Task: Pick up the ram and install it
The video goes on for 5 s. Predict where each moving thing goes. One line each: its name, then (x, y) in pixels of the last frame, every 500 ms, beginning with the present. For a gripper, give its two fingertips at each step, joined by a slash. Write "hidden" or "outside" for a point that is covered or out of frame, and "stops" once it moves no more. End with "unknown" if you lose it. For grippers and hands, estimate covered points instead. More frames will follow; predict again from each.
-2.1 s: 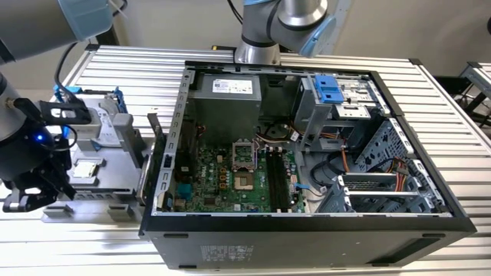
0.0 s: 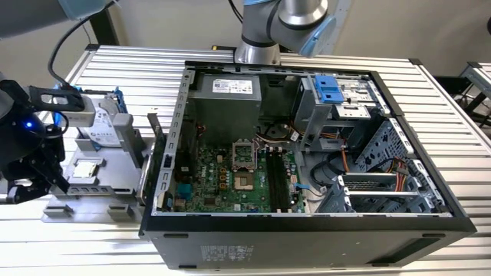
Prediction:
RAM stick: (81, 189) (79, 188) (78, 186) (76, 184) (75, 182) (75, 182) (74, 181) (74, 181) (72, 179) (70, 177) (69, 175)
gripper: (62, 190)/(62, 190) (60, 188)/(60, 188) (58, 186)/(58, 186) (56, 184)/(56, 184) (55, 183)/(55, 183) (54, 182)/(54, 182) (54, 182)/(54, 182) (53, 181)/(53, 181) (52, 179)/(52, 179) stops

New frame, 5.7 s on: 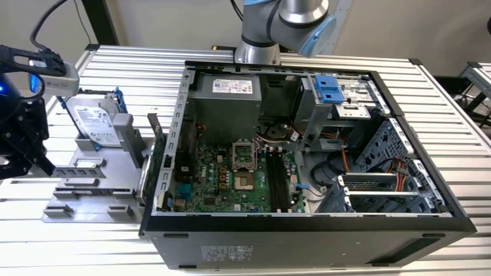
RAM stick: (66, 172) (63, 169) (60, 167) (58, 162) (56, 157) (56, 151) (56, 144) (57, 136) (55, 130) (53, 123) (51, 120)
gripper: (46, 172)/(46, 172) (43, 169)/(43, 169) (41, 166)/(41, 166) (38, 160)/(38, 160) (37, 156)/(37, 156) (39, 151)/(39, 151) (43, 144)/(43, 144) (46, 136)/(46, 136) (45, 128)/(45, 128) (41, 121)/(41, 121) (38, 117)/(38, 117)

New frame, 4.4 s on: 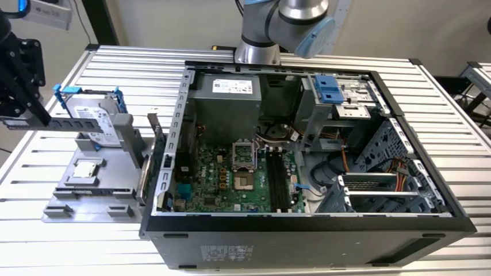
RAM stick: (53, 124) (51, 120) (51, 118) (54, 118) (58, 118) (64, 118) (70, 119) (77, 119) (84, 119) (90, 119) (97, 119)
gripper: (42, 122)/(42, 122) (38, 117)/(38, 117) (38, 116)/(38, 116) (44, 117)/(44, 117) (47, 117)/(47, 117) (54, 117)/(54, 117) (63, 116)/(63, 116) (66, 116)/(66, 116) (69, 116)/(69, 116) (79, 116)/(79, 116) (89, 117)/(89, 117)

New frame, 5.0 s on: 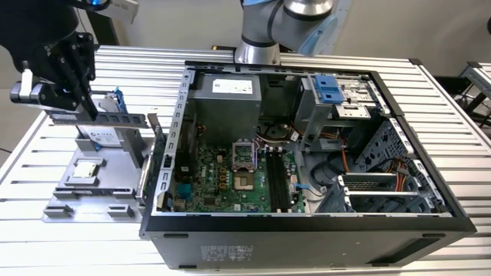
RAM stick: (97, 119) (105, 119) (114, 119) (121, 119) (130, 119) (139, 119) (147, 120) (157, 120) (166, 120) (176, 120) (185, 120)
gripper: (89, 117)/(89, 117) (98, 117)/(98, 117) (107, 117)/(107, 117) (115, 117)/(115, 117) (124, 117)/(124, 117) (133, 117)/(133, 117) (142, 117)/(142, 117) (151, 117)/(151, 117) (160, 118)/(160, 118) (169, 118)/(169, 118) (179, 118)/(179, 118)

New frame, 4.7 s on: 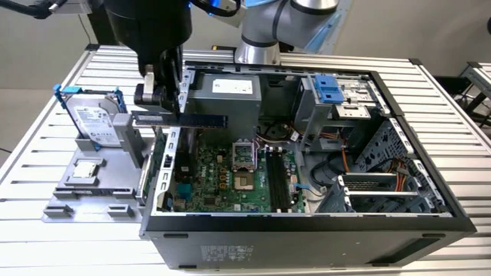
RAM stick: (180, 120) (189, 120) (199, 120) (208, 120) (217, 120) (226, 120) (234, 120) (243, 120) (252, 120) (260, 120) (267, 120)
gripper: (173, 118)/(173, 118) (183, 118)/(183, 118) (192, 118)/(192, 118) (202, 118)/(202, 118) (211, 118)/(211, 118) (220, 118)/(220, 118) (229, 118)/(229, 118) (237, 119)/(237, 119) (245, 119)/(245, 119) (253, 119)/(253, 119) (259, 119)/(259, 119)

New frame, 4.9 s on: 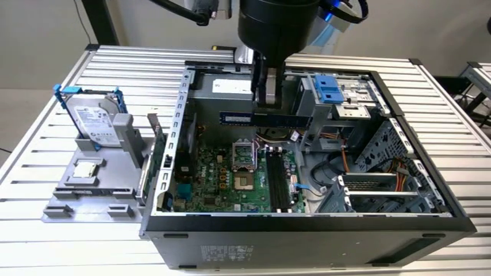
RAM stick: (265, 120) (272, 120) (278, 120) (283, 120) (292, 120) (300, 120) (307, 120) (309, 120) (310, 119) (311, 119) (311, 114)
gripper: (258, 119)/(258, 119) (264, 119)/(264, 119) (271, 119)/(271, 119) (275, 119)/(275, 119) (280, 119)/(280, 119) (290, 119)/(290, 119) (302, 119)/(302, 119) (304, 118)/(304, 118) (304, 118)/(304, 118) (304, 117)/(304, 117) (302, 112)/(302, 112)

